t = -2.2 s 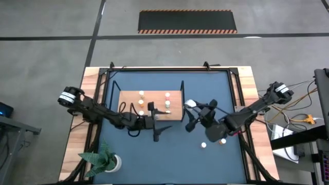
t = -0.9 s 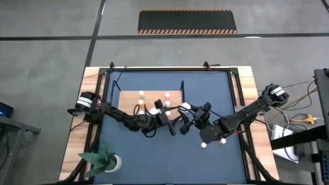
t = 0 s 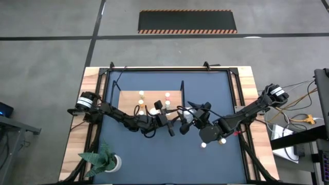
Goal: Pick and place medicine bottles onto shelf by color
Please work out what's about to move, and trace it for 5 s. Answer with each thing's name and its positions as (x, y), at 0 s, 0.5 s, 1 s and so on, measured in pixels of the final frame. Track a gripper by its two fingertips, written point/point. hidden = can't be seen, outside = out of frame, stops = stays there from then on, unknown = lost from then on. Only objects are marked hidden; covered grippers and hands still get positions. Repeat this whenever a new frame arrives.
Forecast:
large white medicine bottle: (188, 115) (201, 158) (222, 176) (224, 177) (224, 177) (223, 171) (222, 170) (218, 164) (205, 155) (192, 154) (181, 152)
amber pill bottle: (222, 141) (222, 141) hidden (222, 141) (222, 141) (220, 137) (217, 135) stops
robot's left gripper: (180, 109)/(182, 113) (180, 114)/(180, 114) (178, 117)/(178, 117) (174, 112)/(175, 112) (166, 108)/(166, 109) (166, 108)/(166, 109) (166, 109)/(166, 110) (166, 109)/(166, 110) (167, 122)/(168, 122) (167, 143)/(166, 146) (168, 141)/(165, 149)
robot's right gripper: (178, 111)/(188, 102) (179, 120)/(186, 109) (197, 162)/(198, 152) (223, 178)/(234, 176) (221, 180)/(233, 179) (217, 167)/(227, 165) (216, 174)/(225, 168) (215, 171)/(219, 166) (201, 157)/(202, 149) (188, 170)/(183, 162) (181, 159)/(177, 151)

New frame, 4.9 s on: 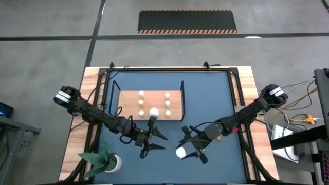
large white medicine bottle: (181, 153) (179, 150) (177, 148) (175, 146) (176, 147) (176, 146) (170, 136) (163, 119) (155, 102) stops
robot's left gripper: (167, 140)/(165, 148) (173, 145)/(169, 154) (175, 146)/(171, 154) (179, 141)/(176, 149) (180, 144)/(177, 150) (180, 143)/(177, 149) (173, 133)/(171, 139) (159, 94)/(161, 100) (154, 93)/(156, 98) (155, 94)/(158, 99) (154, 94)/(158, 100)
robot's right gripper: (181, 158)/(176, 150) (177, 150)/(173, 143) (176, 153)/(172, 145) (176, 152)/(172, 144) (176, 152)/(172, 144) (176, 153)/(171, 142) (182, 142)/(179, 130) (182, 138)/(180, 126) stops

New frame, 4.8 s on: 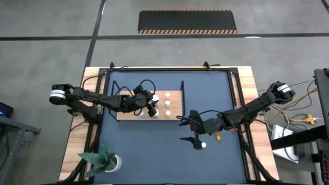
robot's left gripper: (155, 94)/(158, 100) (154, 93)/(158, 100) (149, 92)/(152, 102) (140, 88)/(144, 97) (136, 87)/(140, 96) stops
robot's right gripper: (180, 138)/(179, 126) (180, 138)/(179, 126) (168, 121)/(169, 109) (154, 98)/(154, 95) (150, 98)/(150, 98) (152, 99)/(152, 99) (153, 98)/(153, 98) (157, 97)/(157, 97) (161, 99)/(161, 99) stops

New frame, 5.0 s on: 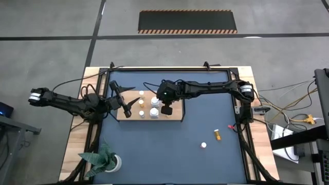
small pink pill bottle: (203, 145) (203, 145) (203, 145) (203, 145) (203, 145) (203, 145) (203, 145) (203, 145) (203, 145) (198, 142) (187, 136)
robot's left gripper: (136, 88)/(140, 97) (136, 88)/(140, 97) (136, 88)/(140, 97) (138, 93)/(141, 103) (148, 110)/(146, 121) (156, 124)/(154, 136) (158, 124)/(156, 136) (159, 124)/(156, 136) (159, 123)/(157, 134) (161, 121)/(159, 133) (167, 123)/(166, 133)
robot's right gripper: (161, 99)/(161, 99) (159, 99)/(159, 99) (159, 99)/(159, 99) (168, 109)/(168, 109) (192, 132)/(192, 132) (205, 144)/(206, 140) (205, 149)/(205, 140) (204, 148)/(204, 141) (203, 147)/(202, 144) (199, 146)/(199, 142) (187, 137)/(187, 133)

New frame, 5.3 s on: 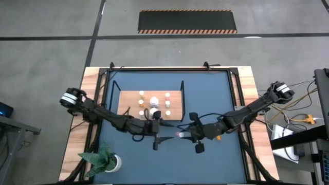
small pink pill bottle: (180, 135) (174, 133) (172, 132) (169, 131) (144, 109) (148, 121) (154, 125) (160, 128) (164, 130) (165, 130) (167, 131)
robot's left gripper: (174, 127)/(174, 137) (175, 128)/(175, 137) (175, 131)/(175, 134) (170, 129)/(170, 134) (143, 106)/(146, 109) (149, 117)/(151, 121) (164, 132)/(165, 136) (167, 128)/(168, 133) (168, 126)/(169, 131) (167, 127)/(169, 131) (165, 126)/(167, 134)
robot's right gripper: (181, 137)/(181, 133) (174, 134)/(173, 130) (174, 134)/(173, 128) (179, 132)/(178, 123) (182, 132)/(181, 123) (179, 133)/(179, 125) (169, 138)/(168, 129) (165, 136)/(164, 127) (163, 133)/(162, 126) (162, 131)/(162, 129) (169, 132)/(168, 130)

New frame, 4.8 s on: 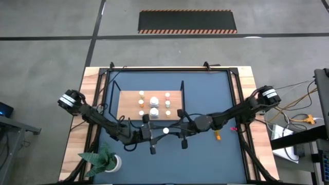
small pink pill bottle: (166, 131) (168, 132) (170, 133) (170, 133) (170, 133) (170, 133) (160, 128) (138, 115) hidden hidden (139, 116)
robot's left gripper: (167, 128)/(168, 133) (165, 124)/(167, 135) (169, 125)/(171, 135) (171, 126)/(173, 136) (171, 128)/(172, 135) (171, 130)/(172, 134) (162, 126)/(163, 129) (139, 112)/(141, 115) (131, 113)/(134, 115) (133, 111)/(136, 113) (136, 112)/(140, 114)
robot's right gripper: (165, 132)/(165, 129) (171, 133)/(171, 130) (171, 133)/(171, 131) (171, 133)/(171, 131) (171, 133)/(171, 131) (171, 134)/(171, 130) (175, 134)/(174, 126) (179, 132)/(178, 123) stops

